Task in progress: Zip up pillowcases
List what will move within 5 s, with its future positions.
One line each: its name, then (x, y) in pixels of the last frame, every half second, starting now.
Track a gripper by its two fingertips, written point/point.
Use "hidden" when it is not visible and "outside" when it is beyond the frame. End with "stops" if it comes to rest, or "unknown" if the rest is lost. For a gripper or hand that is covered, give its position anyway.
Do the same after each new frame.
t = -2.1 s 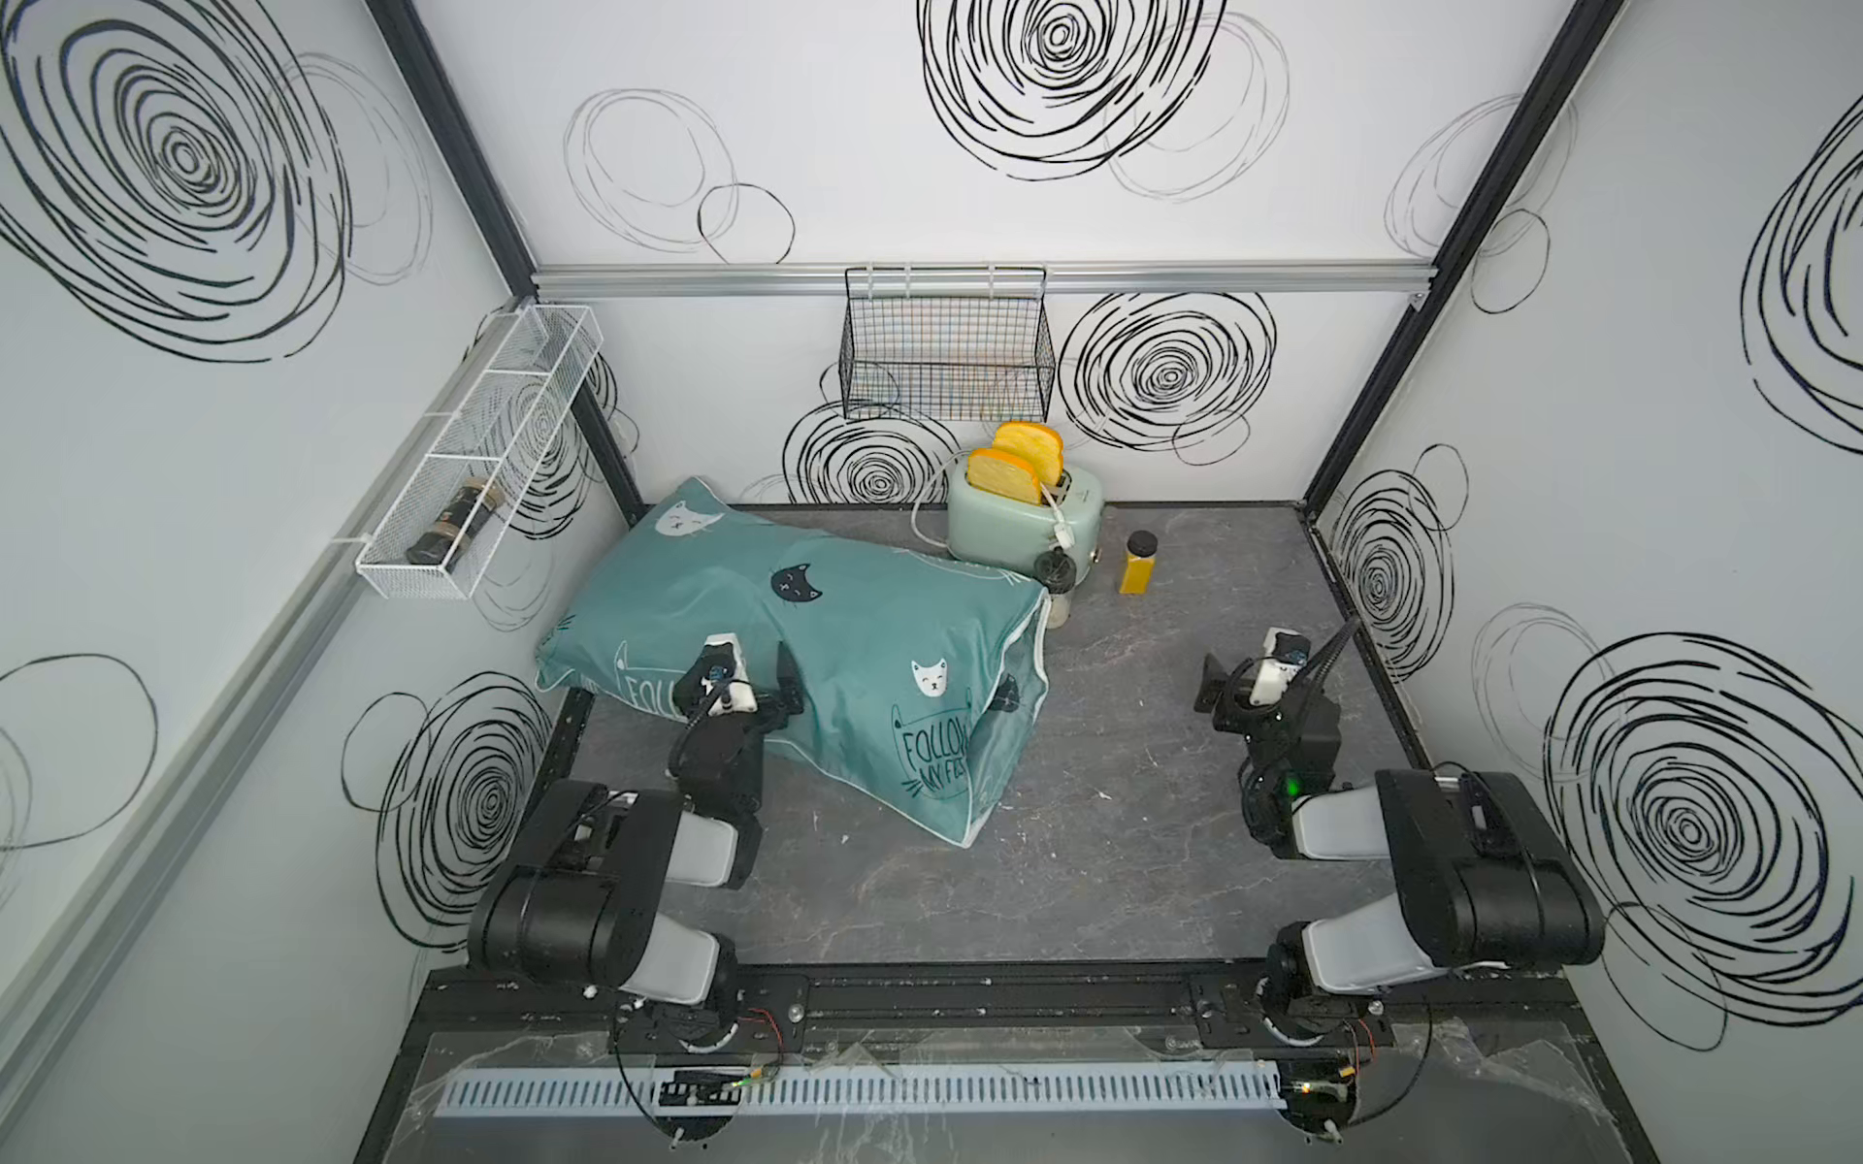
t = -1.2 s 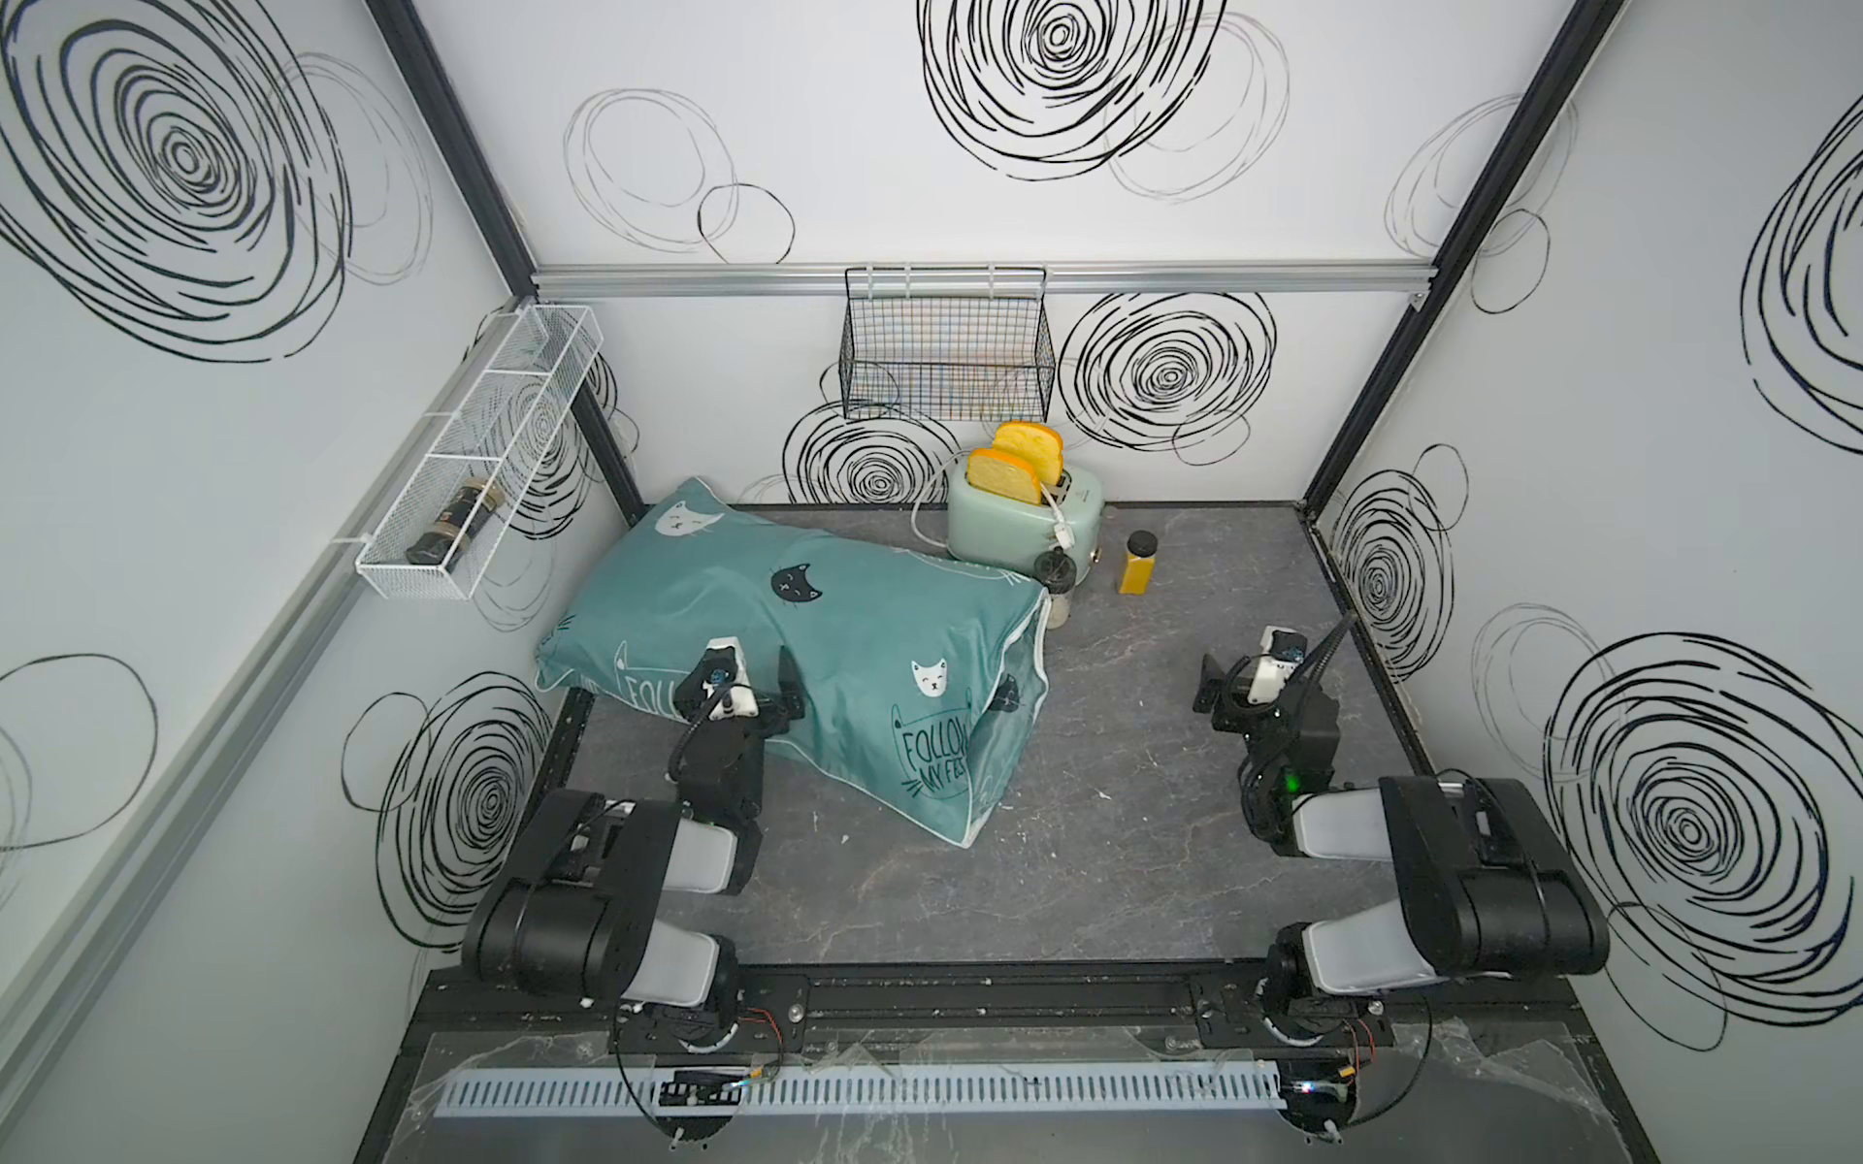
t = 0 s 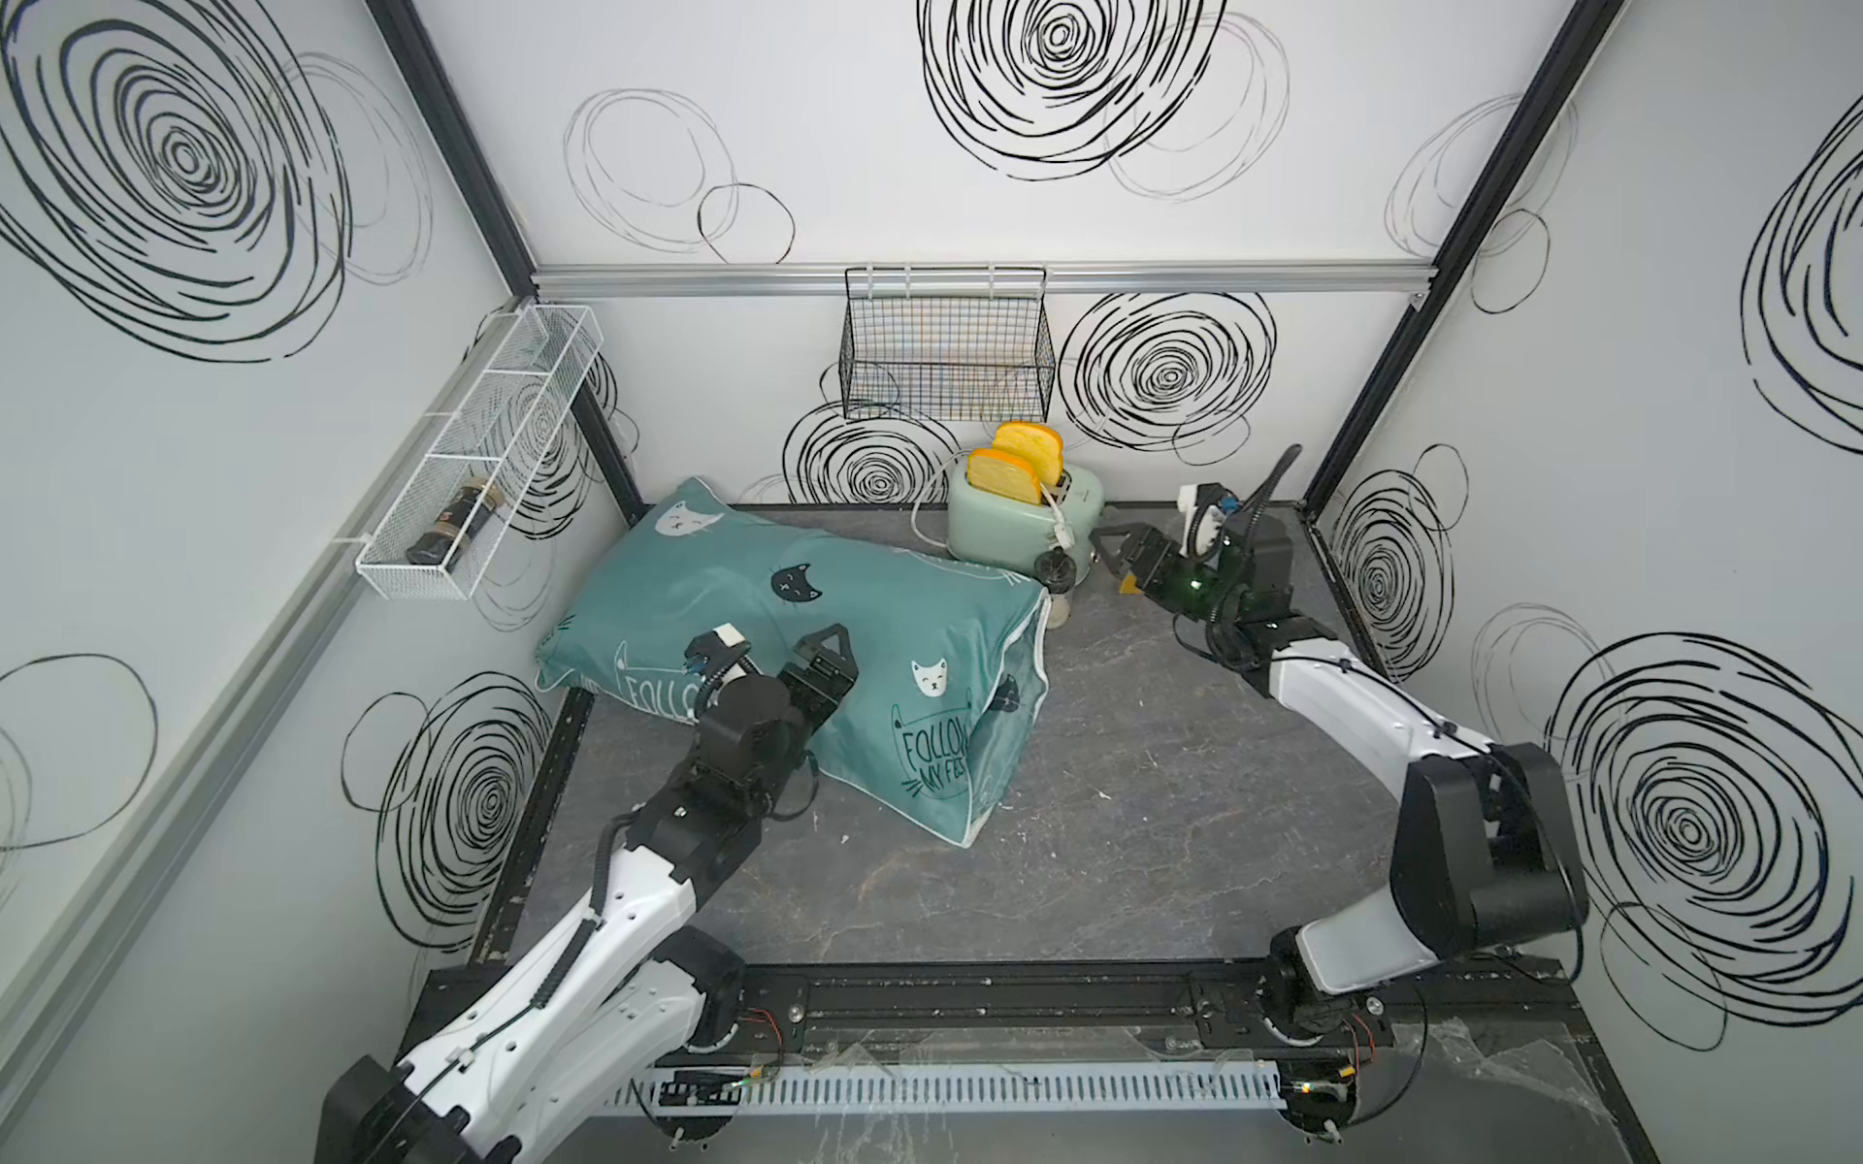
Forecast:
left gripper: (806, 640)/(841, 626) (801, 654)/(836, 652) (792, 663)/(827, 671) (785, 649)/(813, 662) (774, 616)/(797, 632) (760, 585)/(788, 600) (824, 595)/(868, 604) (883, 668)/(926, 676) (823, 676)/(857, 687) (802, 673)/(823, 690) (801, 651)/(824, 663)
right gripper: (1097, 544)/(1124, 527) (1056, 565)/(1075, 548) (1024, 586)/(1036, 572) (1019, 604)/(1025, 595) (979, 636)/(984, 627) (963, 659)/(971, 648) (1050, 637)/(1069, 629) (1036, 662)/(1065, 683) (995, 656)/(1013, 674) (958, 675)/(969, 683) (945, 687)/(954, 695)

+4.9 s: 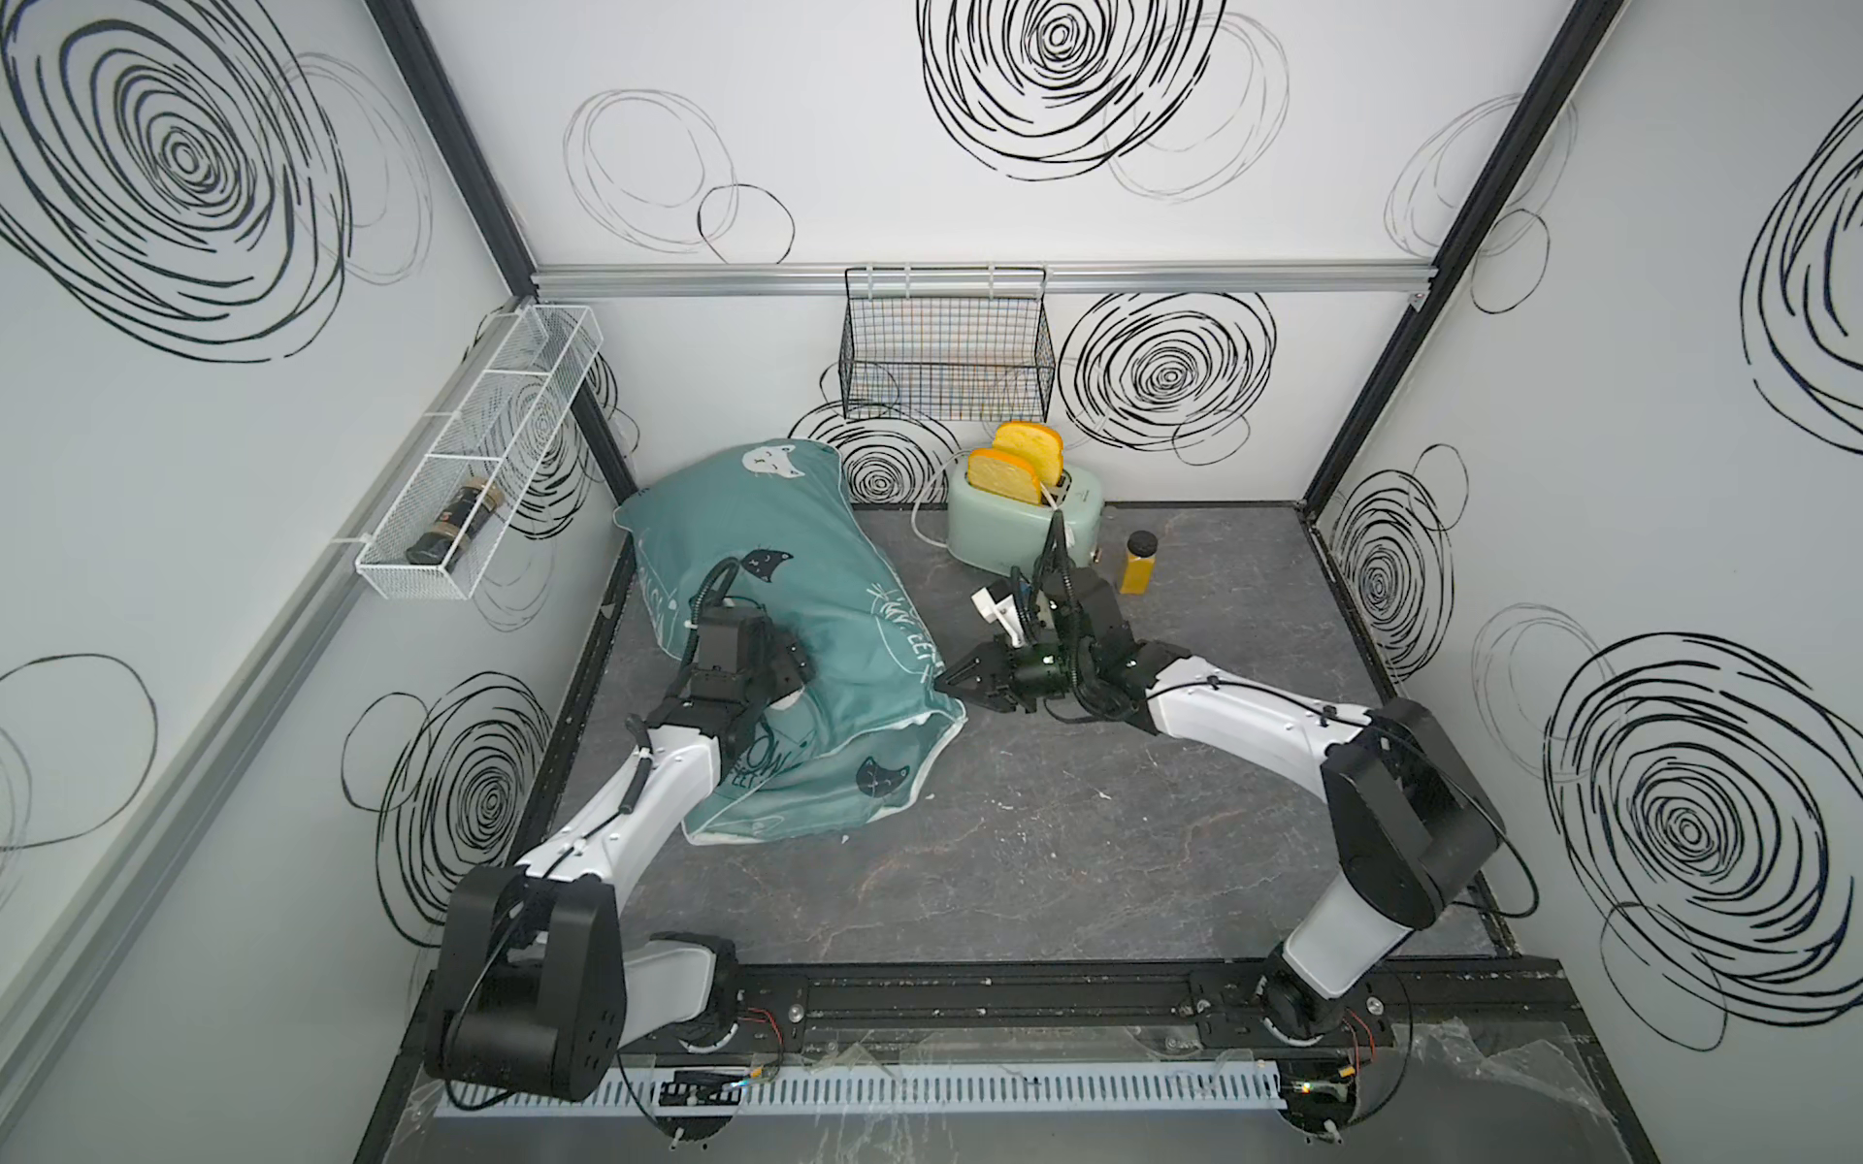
left gripper: (786, 655)/(806, 669) (859, 637)/(894, 640) (946, 714)/(979, 724) (985, 717)/(1009, 730) (994, 711)/(1014, 720) (977, 715)/(993, 726) (968, 718)/(985, 729) (937, 703)/(955, 714) (942, 713)/(958, 725) (952, 725)/(967, 736) (961, 732)/(975, 744)
right gripper: (934, 684)/(943, 693) (987, 698)/(996, 707) (1003, 707)/(1009, 716) (1010, 704)/(1018, 715) (1003, 701)/(1012, 712) (984, 700)/(993, 709) (971, 695)/(979, 704) (968, 698)/(974, 706) (978, 708)/(984, 716) (988, 715)/(994, 724) (990, 721)/(996, 730)

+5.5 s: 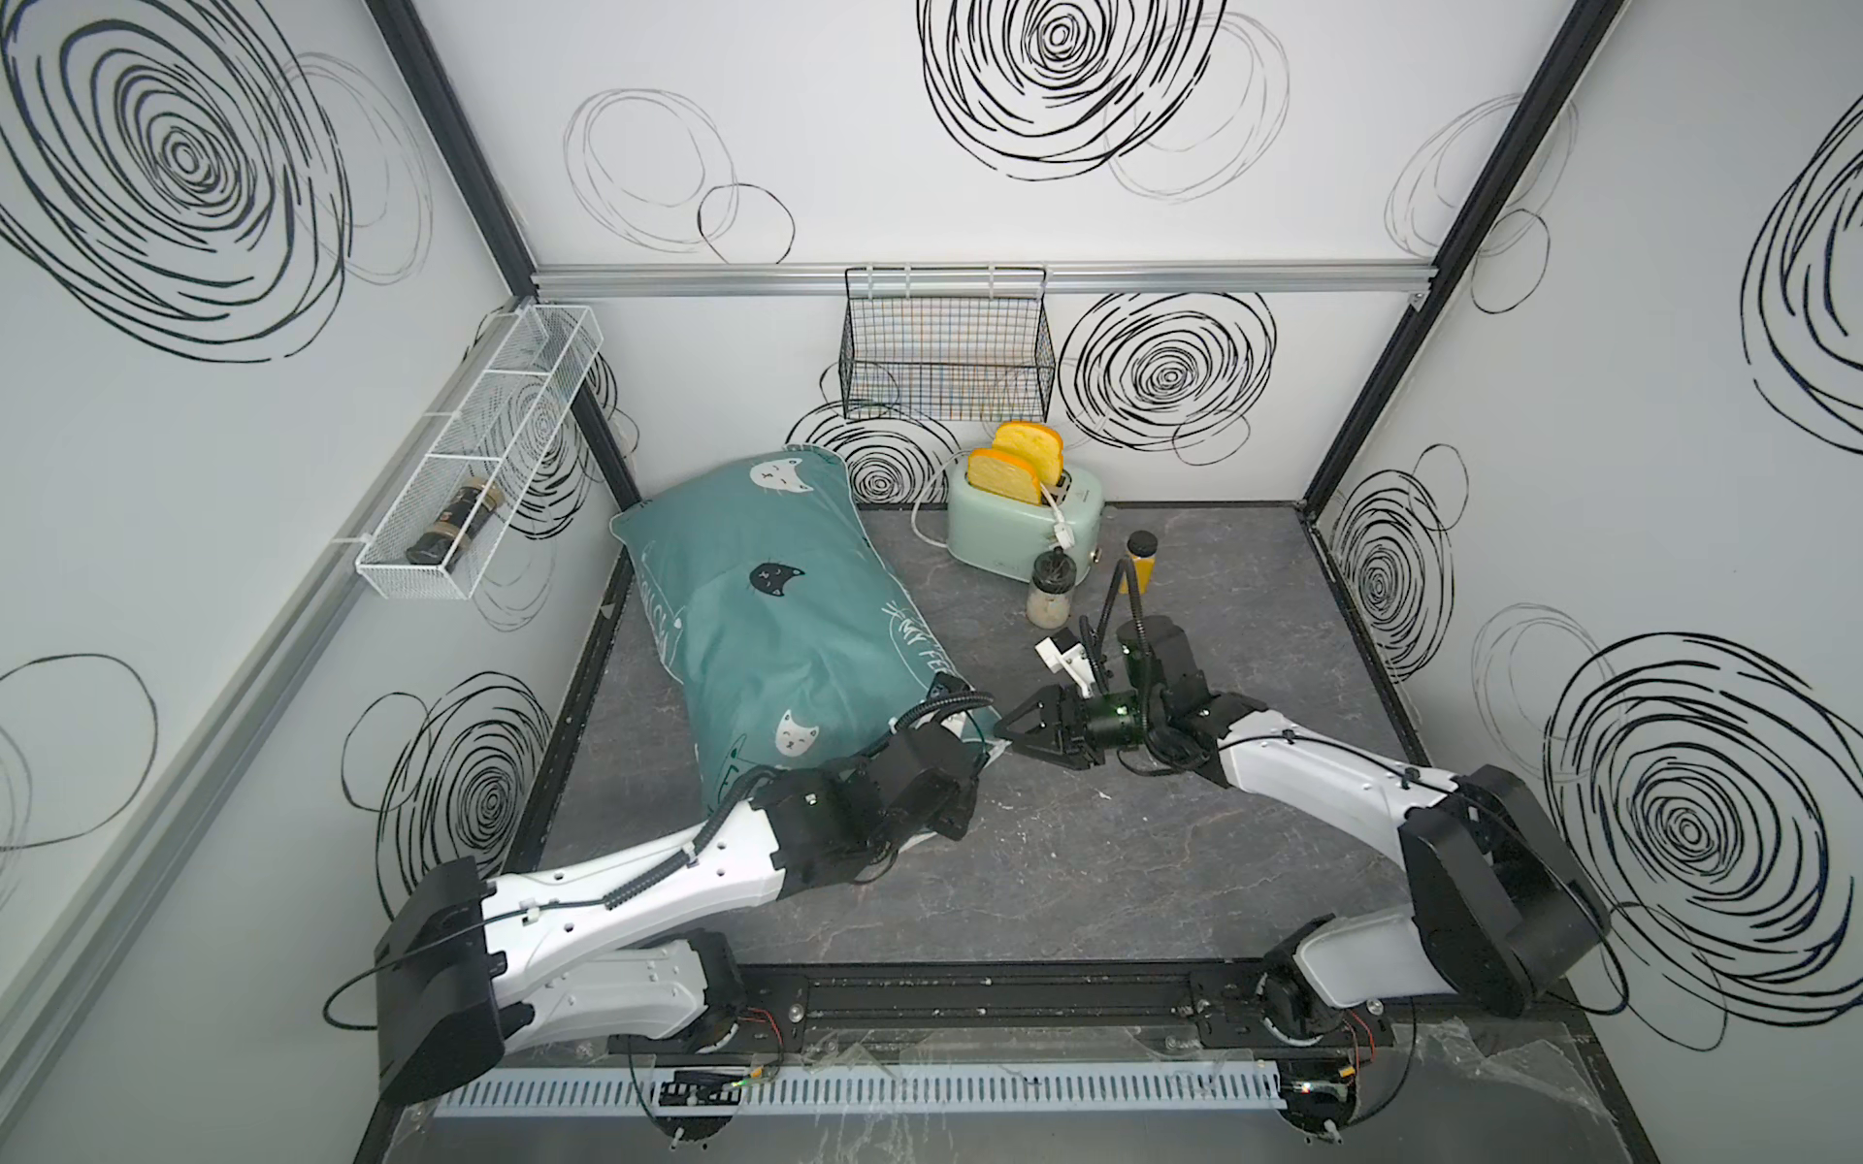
left gripper: (969, 739)/(984, 751) (972, 746)/(986, 758) (980, 739)/(994, 751) (1003, 744)/(1015, 753) (1011, 738)/(1023, 747) (1020, 729)/(1032, 738) (1023, 727)/(1035, 735) (1028, 725)/(1039, 733) (1021, 720)/(1033, 729) (1009, 723)/(1021, 731) (972, 737)/(983, 746)
right gripper: (993, 727)/(998, 736) (990, 730)/(996, 739) (1027, 700)/(1036, 712) (1015, 725)/(1024, 735) (1010, 727)/(1019, 736) (1013, 723)/(1022, 732) (1013, 721)/(1022, 730) (1013, 719)/(1022, 727) (1013, 714)/(1022, 723) (1013, 711)/(1020, 720) (1044, 688)/(1050, 697)

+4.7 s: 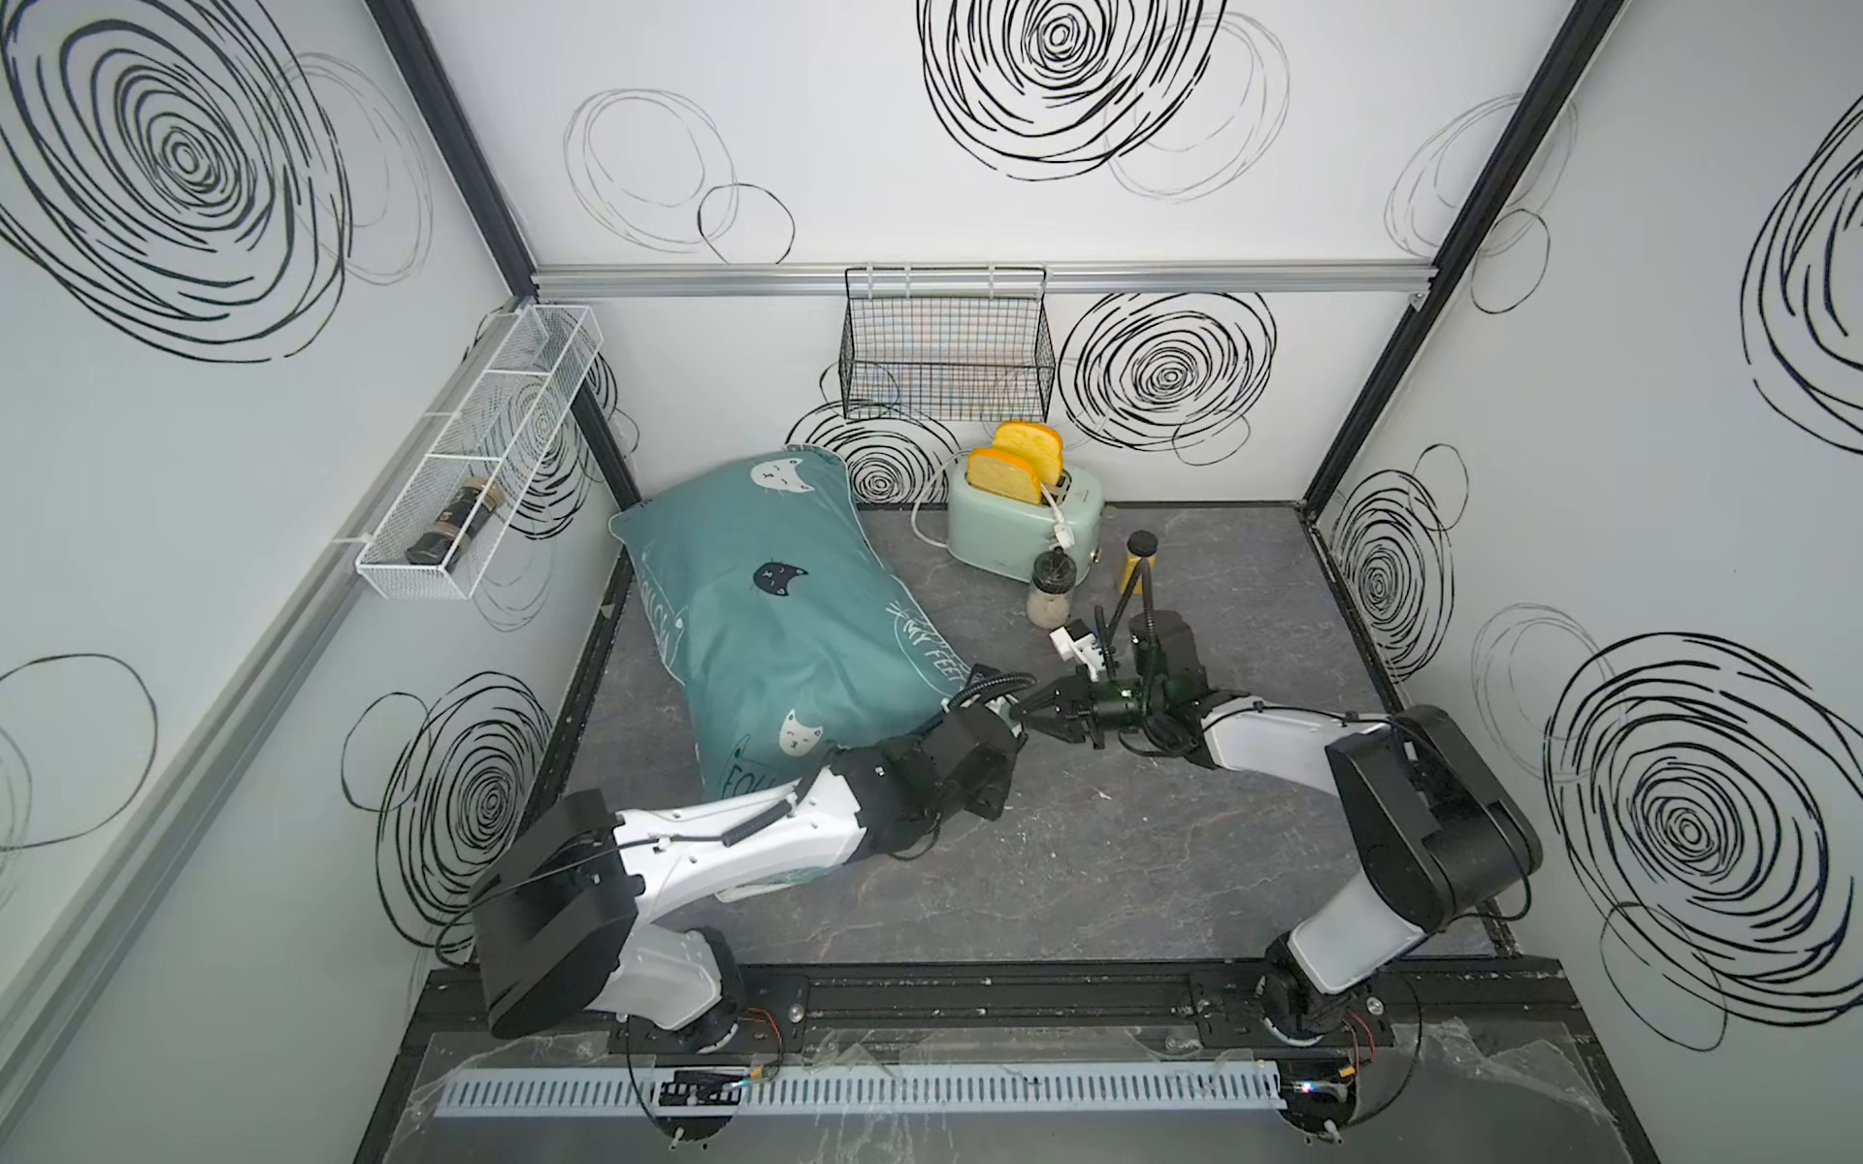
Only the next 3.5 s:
teal cat-print pillow: (804, 663) (823, 650) (838, 642) (850, 637) (862, 634) stops
left gripper: (1004, 725)/(1016, 733) (955, 744)/(967, 752) (923, 785)/(935, 794) (899, 832)/(911, 841) (888, 824)/(899, 832) (829, 726)/(867, 730) (770, 691)/(831, 689) (713, 675)/(798, 666)
right gripper: (1013, 710)/(1019, 719) (1059, 677)/(1065, 686) (1082, 662)/(1088, 671) (1097, 649)/(1103, 658) (1115, 643)/(1121, 652) (1141, 620)/(1182, 610) (1169, 637)/(1226, 629) (1196, 666)/(1263, 666)

